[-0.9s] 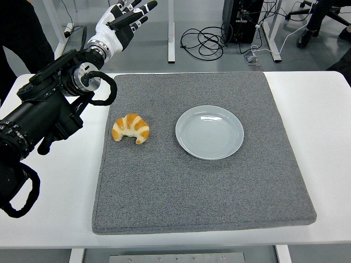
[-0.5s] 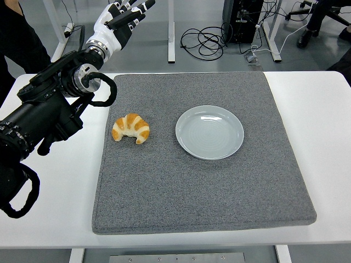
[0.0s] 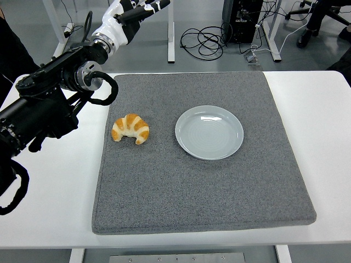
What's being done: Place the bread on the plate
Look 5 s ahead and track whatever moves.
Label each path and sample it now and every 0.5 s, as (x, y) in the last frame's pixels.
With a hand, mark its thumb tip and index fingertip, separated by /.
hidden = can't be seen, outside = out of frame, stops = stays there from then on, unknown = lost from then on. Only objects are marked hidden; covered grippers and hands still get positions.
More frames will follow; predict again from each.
croissant: (131, 128) (131, 128) (131, 128) (131, 128) (131, 129) (131, 129) (131, 129) (131, 129) (134, 128) (138, 108) (141, 38)
white and black robot hand: (169, 1)/(152, 0) (172, 39)/(161, 3) (155, 102)/(166, 57) (135, 139)/(160, 96) (127, 143)/(152, 103) (130, 140)/(153, 99) (134, 140)/(156, 101) (135, 140)/(154, 112) (138, 139)/(151, 123) (142, 119)/(155, 103) (148, 51)/(163, 32)

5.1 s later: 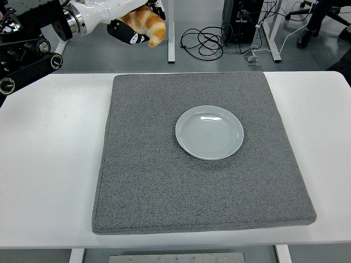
croissant: (141, 25) (145, 35) (195, 66) (209, 81) (211, 99) (202, 118) (197, 130) (194, 135) (192, 134) (194, 131) (194, 131)
white and black robot hand: (149, 38)/(165, 19) (152, 48)/(167, 29) (199, 77)/(216, 61) (213, 92)/(229, 77) (215, 110)/(232, 95) (206, 128)/(222, 115) (200, 139)/(215, 127) (198, 144)/(213, 131) (197, 144)/(214, 124) (206, 142)/(236, 100) (230, 125)/(260, 82)

